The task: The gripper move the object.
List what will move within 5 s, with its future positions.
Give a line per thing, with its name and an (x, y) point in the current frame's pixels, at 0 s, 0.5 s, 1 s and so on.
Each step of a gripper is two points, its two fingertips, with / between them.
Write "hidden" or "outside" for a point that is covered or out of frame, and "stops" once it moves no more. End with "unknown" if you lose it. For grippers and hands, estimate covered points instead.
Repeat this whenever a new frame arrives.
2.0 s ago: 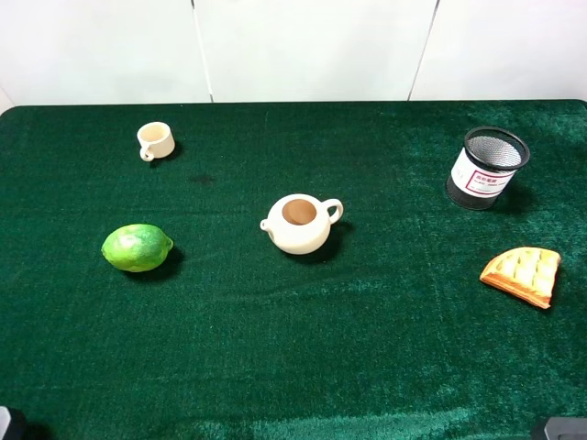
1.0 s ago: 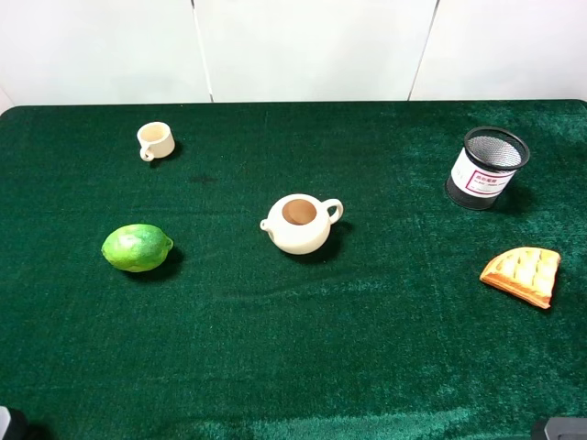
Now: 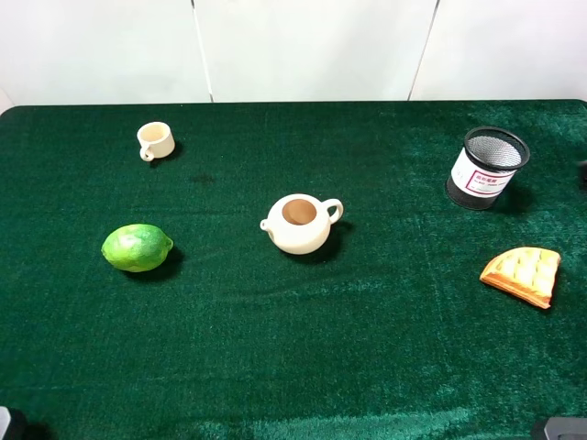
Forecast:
black robot gripper: (581, 176)/(581, 166) (422, 176)/(417, 164) (285, 164)/(283, 157) (217, 162)/(219, 156) (155, 174)/(157, 169) (111, 217)/(114, 211) (109, 245)/(112, 239) (109, 270)/(112, 263) (120, 280)/(123, 270) (128, 288)/(131, 272) (129, 291)/(135, 259)

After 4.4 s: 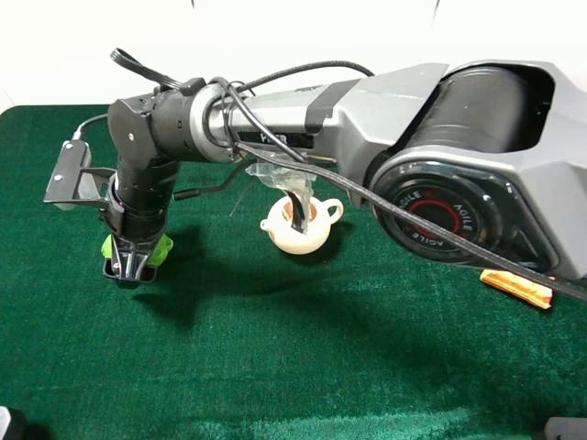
green lime: (138, 247) (136, 251) (134, 254) (133, 247) (132, 214) (229, 136) (334, 98) (369, 112) (367, 131) (366, 135) (372, 136)
black robot gripper: (127, 287)/(130, 275) (129, 290)/(134, 263) (130, 294)/(137, 251) (130, 286)/(139, 233) (127, 251)/(139, 203) (220, 166)/(238, 133) (321, 124)/(344, 100) (355, 136)/(379, 114) (354, 155)/(377, 131) (353, 159)/(377, 134) (345, 158)/(389, 126)

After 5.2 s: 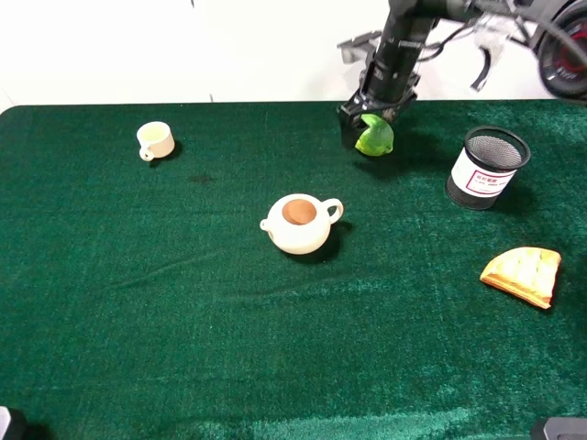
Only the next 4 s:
black robot gripper: (348, 148)/(393, 117) (346, 77)/(395, 50) (431, 141)/(444, 132) (509, 244)/(509, 233) (549, 302)/(544, 288) outside outside outside outside

